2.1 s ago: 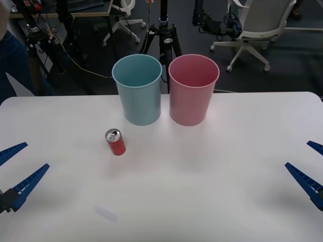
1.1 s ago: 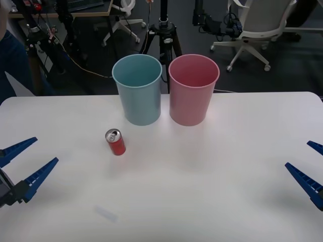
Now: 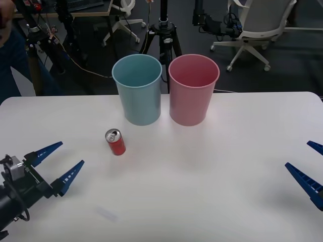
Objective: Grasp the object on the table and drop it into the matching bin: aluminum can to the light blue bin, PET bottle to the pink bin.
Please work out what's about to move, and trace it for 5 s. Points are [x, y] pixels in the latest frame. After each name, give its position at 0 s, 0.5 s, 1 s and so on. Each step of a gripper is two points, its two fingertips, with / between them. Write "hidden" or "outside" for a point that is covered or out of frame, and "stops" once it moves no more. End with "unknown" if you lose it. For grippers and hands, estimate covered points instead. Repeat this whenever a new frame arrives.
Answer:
red aluminum can: [116, 142] [116, 142] [116, 142] [116, 142] [116, 142] [116, 142] [115, 142] [112, 142] [104, 142] [92, 139] [76, 121]
left gripper: [62, 143]/[83, 161] [75, 142]/[97, 160] [88, 138]/[110, 157] [98, 133]/[120, 152] [105, 129]/[128, 146] [109, 127]/[130, 142] [111, 129]/[126, 139] [109, 131]/[121, 138] [101, 131]/[114, 138] [88, 126]/[102, 133] [70, 108]/[87, 115]

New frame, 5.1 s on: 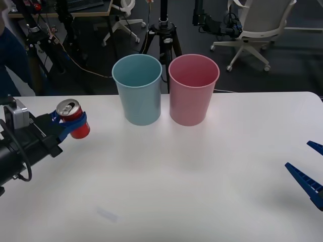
red aluminum can: [74, 119] [84, 90] [95, 61] [108, 38] [124, 39] [133, 49] [140, 77] hidden hidden hidden hidden
left gripper: [68, 106]/[85, 113] [79, 76]/[97, 84] [90, 47]/[108, 55] [103, 23]/[121, 31] [120, 25]/[135, 33] [129, 30]/[144, 38] [133, 31]/[151, 41] [133, 30]/[158, 42] [131, 30]/[156, 44] [115, 34]/[140, 50] [89, 40]/[116, 58]

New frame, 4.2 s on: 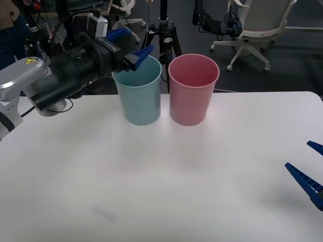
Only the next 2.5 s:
left gripper: [130, 30]/[154, 45] [105, 36]/[131, 53] [79, 43]/[107, 61] [60, 62]/[89, 81] [47, 90]/[76, 109] [33, 118]/[62, 137]

